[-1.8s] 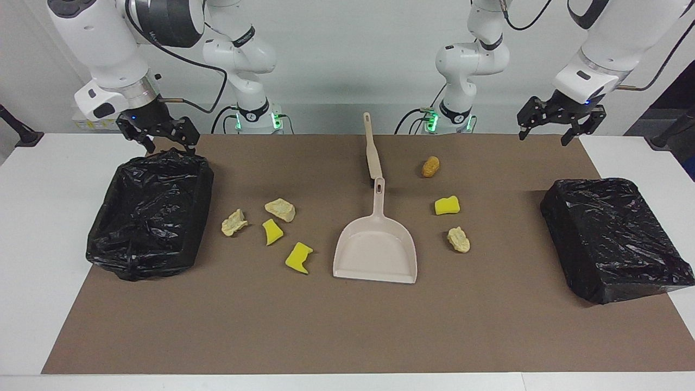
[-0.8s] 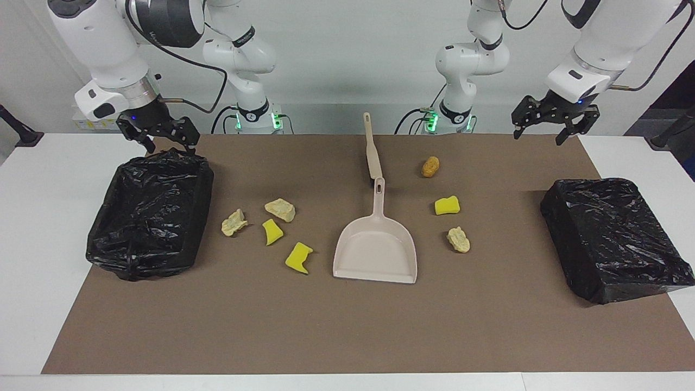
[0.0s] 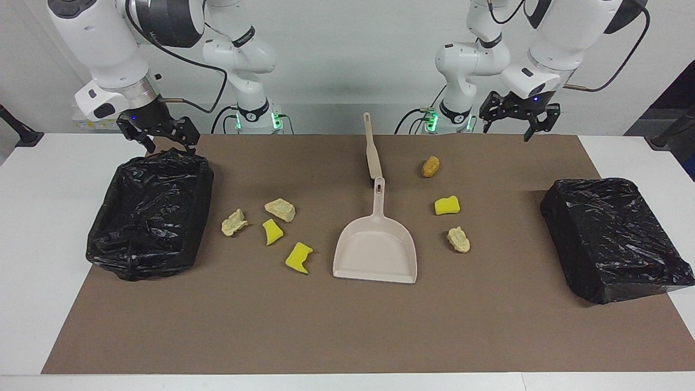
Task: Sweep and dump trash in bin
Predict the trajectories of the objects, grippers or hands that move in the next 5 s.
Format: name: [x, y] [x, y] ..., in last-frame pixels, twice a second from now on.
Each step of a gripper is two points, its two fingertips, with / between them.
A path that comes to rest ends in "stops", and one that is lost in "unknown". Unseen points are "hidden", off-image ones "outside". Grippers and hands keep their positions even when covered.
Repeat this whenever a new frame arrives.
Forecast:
beige hand brush: [372, 153] [372, 153] [372, 153] [372, 153] [372, 153] [374, 154] [381, 157] [422, 178] [464, 213] [484, 241] [489, 249]
robot's left gripper: [484, 130]/[521, 137] [464, 123]/[499, 132] [418, 125]/[450, 133] [388, 126]/[417, 131] [358, 129]/[383, 131] [360, 133]/[375, 134] [376, 135]/[382, 135] [416, 151]/[423, 151] [467, 192]/[475, 193] [494, 221]/[503, 225] [502, 222]/[509, 228]
robot's right gripper: [154, 151]/[191, 154] [154, 151]/[191, 154] [156, 151]/[193, 153] [173, 156]/[211, 157] [232, 178]/[268, 176] [296, 183]/[329, 185] [324, 189]/[355, 193] [333, 190]/[364, 194] [364, 192]/[393, 199] [371, 201]/[390, 205] [373, 197]/[383, 198]

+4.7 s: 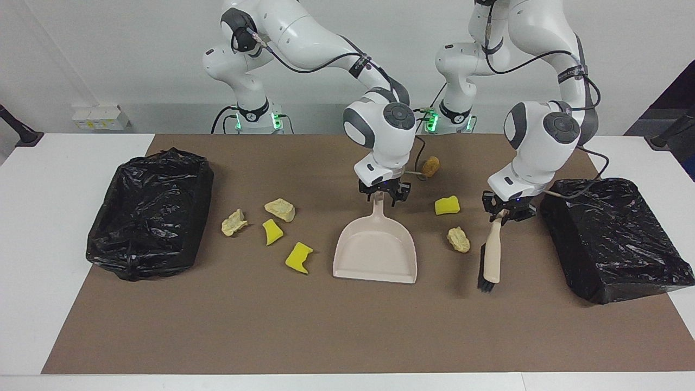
beige dustpan: [376, 245] [377, 241] [374, 233] [366, 213] [363, 202] [363, 195] [363, 195] [363, 195] [364, 195] stops
beige hand brush: [492, 253] [486, 246] [474, 227] [472, 203] [469, 193] [460, 187] [413, 183] [402, 170] [431, 156] [446, 152] [444, 160]
yellow sponge piece: [446, 205] [446, 205] [446, 205] [440, 198] [439, 195] [433, 195] [392, 195] [372, 193] [373, 191] stops
pale bread-like scrap: [458, 239] [458, 239] [451, 223] [445, 215] [444, 213] [437, 212] [387, 210] [363, 209] [364, 207] stops
robot's left gripper: [496, 221]/[504, 226] [509, 224]/[515, 230] [500, 210]/[505, 216] [484, 177]/[491, 182] [480, 161]/[488, 162] [449, 162]/[456, 161] [400, 162]/[408, 161] [388, 142]/[396, 141] [414, 126]/[420, 122] [425, 130]/[430, 126] [419, 141]/[425, 137]
robot's right gripper: [376, 202]/[386, 204] [363, 194]/[373, 193] [332, 203]/[339, 197] [322, 205]/[324, 196] [320, 206]/[320, 198] [324, 197]/[323, 190] [323, 197]/[322, 190] [323, 198]/[322, 190] [323, 197]/[322, 190] [329, 195]/[328, 187] [329, 195]/[328, 188]

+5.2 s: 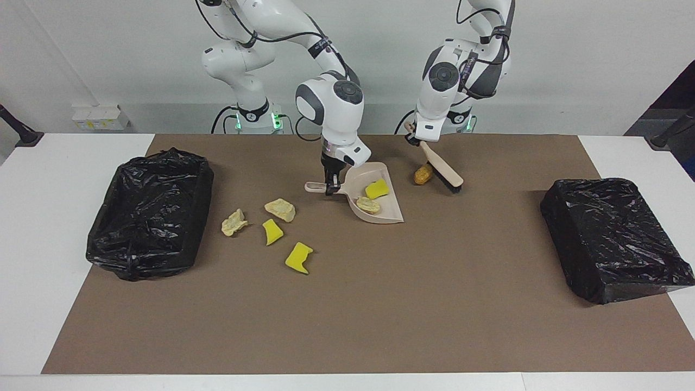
beige dustpan: [368, 192] [368, 192] [366, 193] [360, 197] [360, 202] [354, 205] [302, 207] [224, 201] [142, 191] [108, 194] [110, 191]
beige hand brush: [441, 165] [412, 177] [389, 183] [404, 173] [394, 162] [383, 157] [372, 151] [369, 150] [369, 151] [364, 149] [364, 149]
brown potato-like piece: [424, 174] [400, 186] [382, 205] [380, 205] [382, 208] [375, 212] [326, 217] [245, 213] [161, 206] [133, 216] [164, 224]
yellow sponge piece: [377, 189] [377, 189] [368, 192] [360, 194] [360, 198] [353, 200] [304, 202] [227, 195] [147, 185] [121, 191] [144, 200]
pale bread-like scrap: [368, 204] [368, 204] [364, 206] [357, 211] [355, 215] [347, 219] [294, 223] [214, 217] [132, 207] [111, 213] [131, 222]
robot's left gripper: [416, 145]/[422, 141] [391, 155]/[398, 152] [368, 156]/[375, 155] [393, 139]/[401, 138] [387, 133]/[394, 133] [372, 131]/[379, 131] [364, 126]/[371, 126] [360, 126]/[367, 125] [360, 127]/[368, 126] [358, 127]/[382, 126] [389, 134]/[418, 135]
robot's right gripper: [329, 195]/[328, 188] [328, 196]/[327, 188] [327, 196]/[326, 189] [320, 200]/[319, 192] [319, 204]/[320, 196] [298, 209]/[299, 200] [251, 209]/[252, 200] [168, 210]/[171, 200] [79, 189]/[83, 179] [40, 180]/[46, 170] [29, 159]/[35, 149]

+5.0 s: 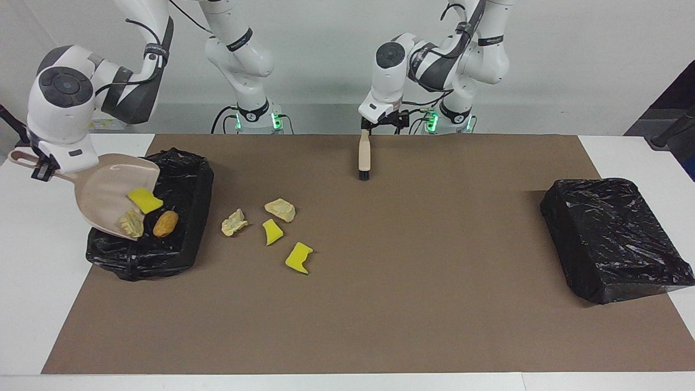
beige dustpan: [110, 191] [101, 170] [174, 196] [233, 219] [300, 242] [354, 259] [366, 262] stops
brown potato-like piece: [165, 224] [181, 218] hidden [181, 218] stops
yellow sponge piece: [144, 200] [161, 210] stops
pale bread-like scrap: [131, 223] [165, 238] stops
robot's left gripper: [390, 134]/[419, 135] [450, 131]/[484, 137] [472, 137]/[507, 143] [472, 137]/[507, 143] [475, 138]/[511, 144] [475, 138]/[510, 143] [497, 137]/[534, 141] [509, 141]/[547, 144] stops
robot's right gripper: [28, 158]/[35, 148] [63, 154]/[70, 145] [152, 169]/[163, 162] [233, 182]/[244, 179] [304, 199]/[315, 198] [356, 214]/[366, 214] [358, 215]/[372, 215] [347, 187]/[379, 187] [354, 149]/[382, 151] [352, 129]/[378, 130] [352, 127]/[373, 128]

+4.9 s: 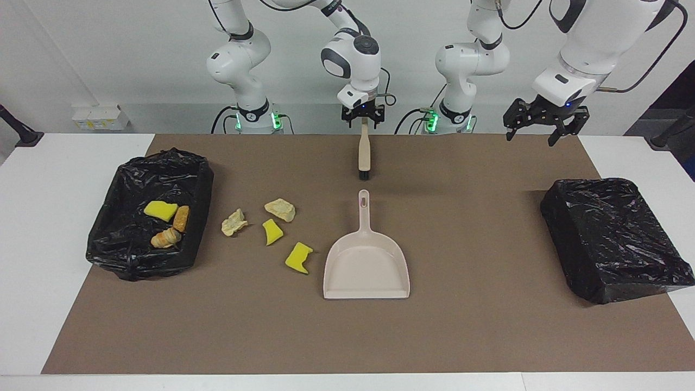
beige dustpan: [366, 262] [366, 262] [366, 262] [366, 262] [366, 262] [366, 262] [366, 262] [370, 262] [381, 250] [387, 220] [376, 203]
beige hand brush: [364, 149] [356, 151] [343, 155] [299, 168] [255, 180] [235, 199] [246, 208] [266, 202] [268, 200] [272, 201] [283, 206]
pale crumpled scrap: [233, 223] [233, 223] [233, 223] [233, 223] [233, 223] [235, 222] [254, 218] [278, 212] [285, 212] [287, 212] [293, 212]
pale beige chunk: [280, 209] [280, 209] [280, 209] [280, 209] [280, 209] [280, 209] [285, 209] [295, 208] [302, 206] stops
small yellow sponge wedge: [271, 231] [271, 231] [271, 231] [271, 231] [271, 231] [271, 231] [275, 231] [283, 231] [290, 231] [292, 231] [298, 230]
robot's left gripper: [511, 138]/[549, 142] [512, 137]/[550, 141] [514, 137]/[553, 141] [498, 143]/[538, 149] [425, 178]/[460, 183] [367, 201]/[398, 207] [353, 210]/[382, 215] [362, 218]/[372, 220] [397, 205]/[407, 209] [418, 179]/[425, 186] [414, 172]/[419, 180]
robot's right gripper: [351, 127]/[374, 128] [359, 129]/[367, 129] [358, 132]/[365, 132] [308, 134]/[316, 135] [239, 157]/[247, 159] [228, 181]/[236, 182] [241, 181]/[249, 181] [264, 172]/[272, 171] [258, 170]/[266, 170] [264, 174]/[272, 173] [275, 177]/[282, 178]

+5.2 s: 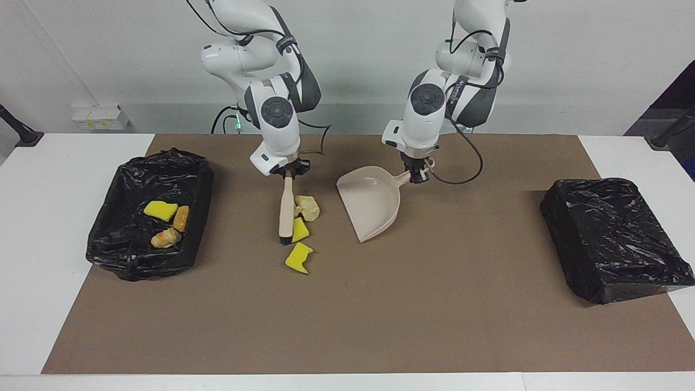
beige dustpan: [372, 198] [365, 192] [368, 198] [376, 212] [374, 229] [372, 232] [372, 228] [373, 227] [386, 227] [406, 225] [460, 227]
beige hand brush: [287, 207] [332, 196] [335, 188] [316, 196] [287, 235] [311, 236] [338, 221] [329, 218] [313, 217] [302, 214] [342, 185]
pale crumpled scrap: [295, 212] [342, 198] [350, 197] [361, 207] [360, 223] [358, 225] [362, 219] [364, 217] [375, 216] [393, 214] [447, 216]
pale beige chunk: [308, 207] [352, 194] [364, 193] [378, 202] [379, 218] [376, 221] [379, 216] [382, 215] [394, 215] [414, 214] [468, 215]
small yellow sponge wedge: [300, 230] [351, 217] [363, 218] [379, 230] [378, 247] [375, 250] [376, 245] [377, 244] [389, 244] [408, 242] [470, 243]
notched yellow sponge piece: [299, 257] [299, 257] [299, 257] [299, 257] [300, 257] [328, 240] [350, 224] [351, 221] [357, 220] [370, 217] [375, 221]
robot's left gripper: [408, 173]/[413, 181] [399, 170]/[403, 178] [402, 176]/[406, 184] [417, 193]/[423, 201] [413, 208]/[417, 217] [410, 206]/[415, 215] [412, 204]/[416, 213] [415, 209]/[419, 217] [447, 209]/[450, 218] [529, 201]/[535, 210] [495, 210]/[500, 219]
robot's right gripper: [286, 178]/[293, 178] [327, 170]/[334, 170] [330, 154]/[337, 152] [287, 179]/[295, 178] [256, 212]/[265, 211] [314, 200]/[321, 197] [321, 187]/[328, 183] [303, 191]/[310, 188] [293, 182]/[301, 180] [324, 163]/[332, 162] [334, 159]/[342, 158]

